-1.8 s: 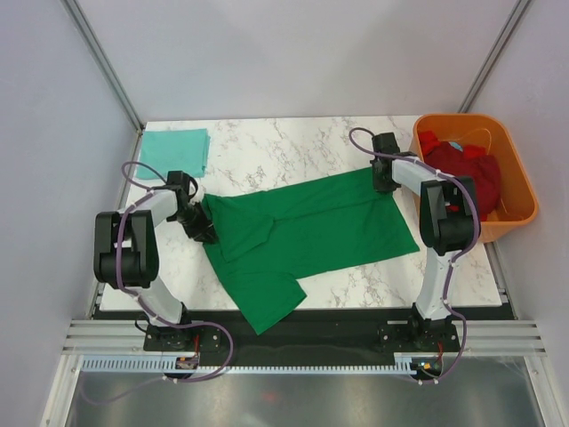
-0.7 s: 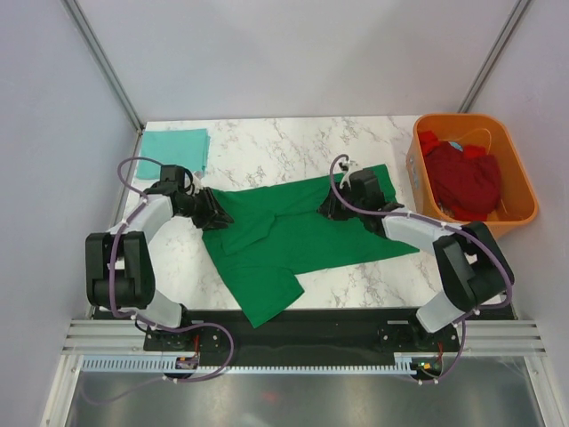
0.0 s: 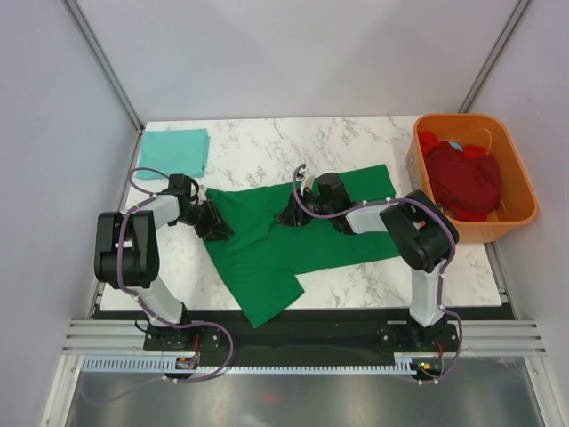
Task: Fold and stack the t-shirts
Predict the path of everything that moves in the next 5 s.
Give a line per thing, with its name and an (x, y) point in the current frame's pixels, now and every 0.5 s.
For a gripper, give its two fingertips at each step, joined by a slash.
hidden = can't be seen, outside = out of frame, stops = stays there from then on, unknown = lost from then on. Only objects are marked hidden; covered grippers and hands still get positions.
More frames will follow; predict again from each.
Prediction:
robot's left gripper: (228, 237)/(233, 233) (228, 237)/(232, 233) (228, 237)/(232, 233) (228, 237)/(232, 233) (228, 237)/(232, 233) (228, 237)/(232, 233) (219, 232)/(225, 227) (224, 250)/(231, 245) (226, 248)/(231, 245) (229, 246)/(229, 246) (231, 244)/(231, 244)
robot's right gripper: (277, 221)/(280, 219) (270, 227)/(275, 224) (264, 227)/(269, 224) (265, 219)/(268, 216) (273, 227)/(280, 225) (268, 229)/(274, 229) (270, 227)/(270, 227) (272, 229)/(272, 229) (272, 228)/(278, 228) (273, 225)/(281, 225) (276, 229)/(276, 229)

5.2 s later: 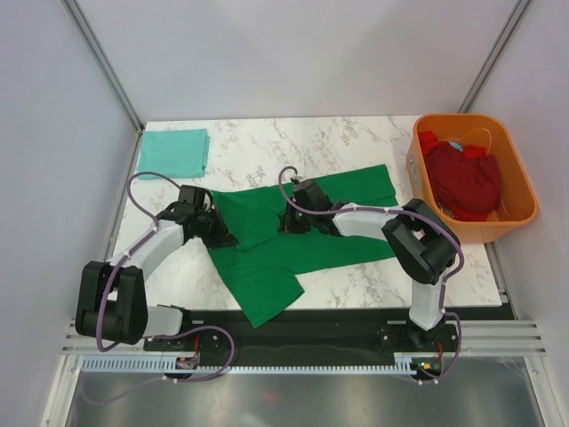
robot's left gripper: (237, 241)/(237, 241) (247, 245)/(247, 245) (251, 253)/(251, 253) (250, 257)/(251, 256) (234, 222)/(240, 217) (217, 203)/(221, 200) (203, 218)/(207, 215) (201, 211)/(208, 203) (206, 206)/(206, 206) (203, 197)/(210, 191) (219, 207)/(227, 201)
robot's right gripper: (280, 229)/(280, 229) (282, 227)/(282, 227) (283, 227)/(283, 227) (288, 227)/(288, 227) (288, 226)/(292, 225) (306, 196)/(309, 196) (332, 190)/(335, 190) (331, 189)/(334, 190) (337, 187)/(339, 187) (303, 192)/(316, 192) (278, 218)/(292, 214)

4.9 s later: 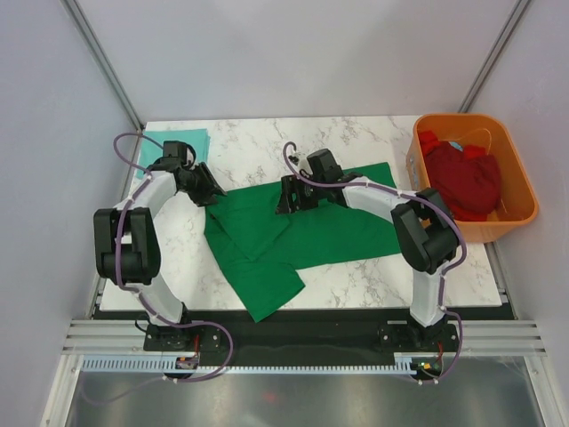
green t-shirt: (301, 228) (301, 228) (301, 227) (301, 227) (301, 226) (300, 221) (300, 212) stops
robot's left gripper: (217, 201)/(225, 195) (221, 214)/(229, 208) (221, 212)/(229, 205) (222, 210)/(231, 203) (227, 209)/(236, 203) (233, 193)/(242, 187) (234, 180)/(243, 174) (215, 212)/(225, 205) (217, 257)/(224, 250) (220, 272)/(227, 265) (222, 275)/(228, 270)
robot's right gripper: (278, 212)/(292, 209) (275, 226)/(288, 222) (284, 236)/(286, 236) (289, 225)/(292, 225) (275, 216)/(277, 216) (286, 211)/(289, 212) (281, 192)/(283, 192) (279, 203)/(283, 203) (291, 198)/(300, 199) (301, 207)/(310, 208) (304, 209)/(313, 210)

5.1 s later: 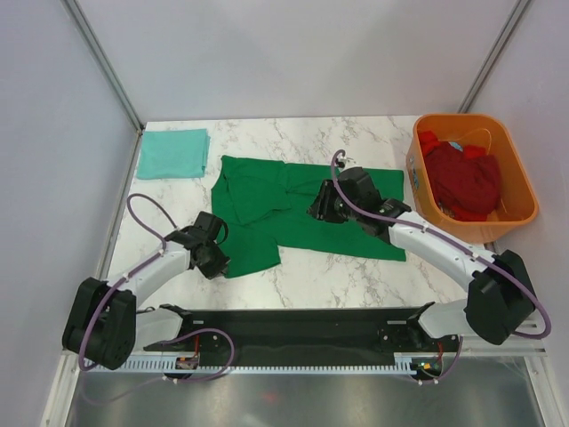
robot's left gripper: (225, 271)/(225, 271) (223, 271)/(223, 271) (220, 271)/(220, 271) (218, 269)/(218, 269) (218, 267)/(218, 267) (217, 263)/(217, 263) (211, 259)/(211, 259) (219, 238)/(219, 238) (223, 199)/(223, 199) (230, 189)/(230, 189) (231, 180)/(231, 180)
robot's right gripper: (308, 211)/(318, 212) (355, 237)/(370, 244) (392, 249)/(404, 260) (401, 251)/(409, 261) (400, 256)/(407, 264) (405, 262)/(405, 262) (403, 264)/(403, 264) (397, 245)/(397, 245) (401, 223)/(401, 223) (406, 219)/(406, 219) (406, 221)/(406, 221)

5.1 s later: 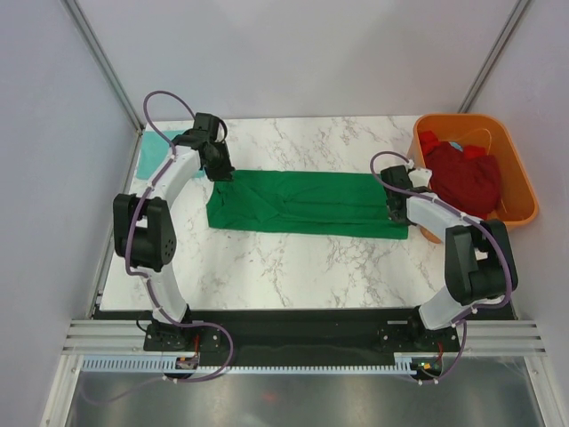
robot's left gripper: (232, 179)/(232, 179) (229, 176)/(229, 176) (227, 177)/(227, 177) (227, 176)/(227, 176) (225, 177)/(226, 177) (222, 172)/(231, 170) (231, 216)/(242, 214) (218, 216)/(232, 213) (207, 210)/(217, 204) (212, 225)/(219, 218) (213, 224)/(215, 221)
robot's right gripper: (407, 220)/(407, 220) (407, 212)/(407, 212) (406, 211)/(406, 211) (407, 207)/(407, 207) (404, 204)/(405, 204) (386, 194)/(389, 194) (384, 212)/(385, 212) (394, 218)/(396, 218) (332, 183)/(341, 181) (265, 205)/(276, 195) (258, 212)/(268, 199)

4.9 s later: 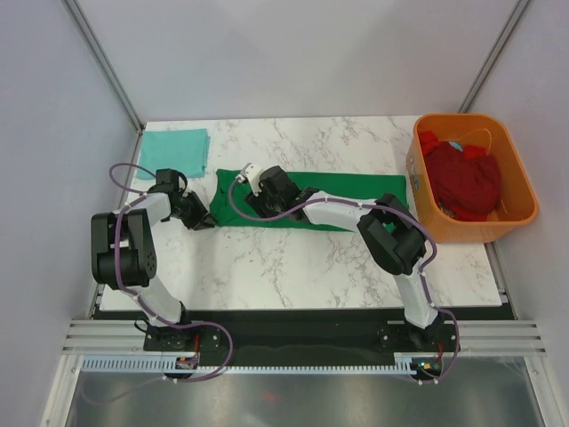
robot's left gripper: (214, 225)/(216, 223) (207, 222)/(212, 217) (205, 224)/(211, 219) (203, 225)/(210, 220) (202, 225)/(209, 220) (197, 221)/(205, 215) (226, 210)/(235, 206) (218, 211)/(228, 206) (228, 204)/(239, 200) (245, 196)/(254, 193) (256, 154)/(264, 151)
robot's right gripper: (258, 211)/(268, 199) (266, 203)/(269, 199) (271, 195)/(271, 195) (283, 186)/(283, 186) (285, 179)/(285, 179) (293, 182)/(296, 180) (279, 187)/(280, 187) (288, 196)/(289, 196) (289, 183)/(297, 181) (320, 169)/(331, 168) (341, 160)/(352, 161)

